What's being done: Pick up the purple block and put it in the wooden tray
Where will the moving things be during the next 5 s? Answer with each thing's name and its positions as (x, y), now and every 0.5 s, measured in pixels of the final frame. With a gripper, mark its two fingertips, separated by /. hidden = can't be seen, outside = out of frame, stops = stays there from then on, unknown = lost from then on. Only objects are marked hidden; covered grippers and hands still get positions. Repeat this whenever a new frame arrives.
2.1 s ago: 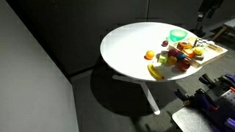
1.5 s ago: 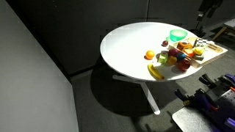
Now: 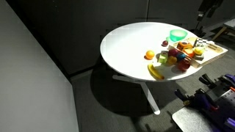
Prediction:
gripper: (209, 18)/(200, 21) (208, 18)/(199, 22) (206, 18)/(197, 22) (203, 22)/(194, 27) (201, 26)/(192, 31) (201, 29)/(192, 34) (199, 29)/(190, 34) (197, 25)/(187, 29) (192, 22)/(183, 27) (189, 22)/(180, 27) (188, 22)/(179, 26)

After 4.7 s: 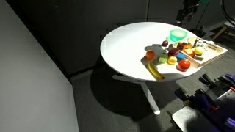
gripper: (189, 22)/(180, 26) (188, 22)/(179, 27) (187, 28)/(178, 32) (183, 30)/(175, 35) (179, 34)/(171, 39) (179, 37)/(171, 41) (179, 38)/(172, 43) (179, 40)/(172, 45) (179, 43)/(172, 47) (179, 43)/(172, 48) (179, 46)/(172, 51)

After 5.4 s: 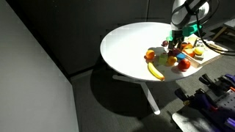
purple block: (173, 53) (173, 53) (173, 53) (173, 53) (173, 53) (173, 53) (172, 52) (171, 50) (171, 46) (171, 44) (174, 42)
gripper: (179, 48)/(172, 52) (178, 48)/(171, 52) (178, 49)/(171, 53) (178, 49)/(170, 54) (176, 51)/(172, 54) (176, 51)/(172, 54) (175, 50)/(171, 53) (175, 46)/(170, 49) (175, 43)/(170, 46) (175, 41)/(170, 43) (179, 39)/(174, 41)

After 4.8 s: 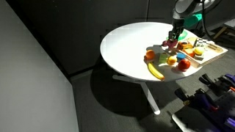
purple block: (172, 43) (178, 41) (183, 40) (189, 41) (195, 40) (200, 39) (204, 38) (204, 38) (209, 52) (209, 54) (209, 54)
gripper: (176, 40)/(172, 42) (183, 37)/(178, 40) (187, 37)/(182, 40) (194, 38)/(188, 40) (201, 37)/(195, 39) (206, 36)/(200, 37) (210, 36)/(203, 37) (211, 36)/(204, 37) (213, 35)/(202, 37) (212, 35)/(201, 38) (198, 45)/(189, 48)

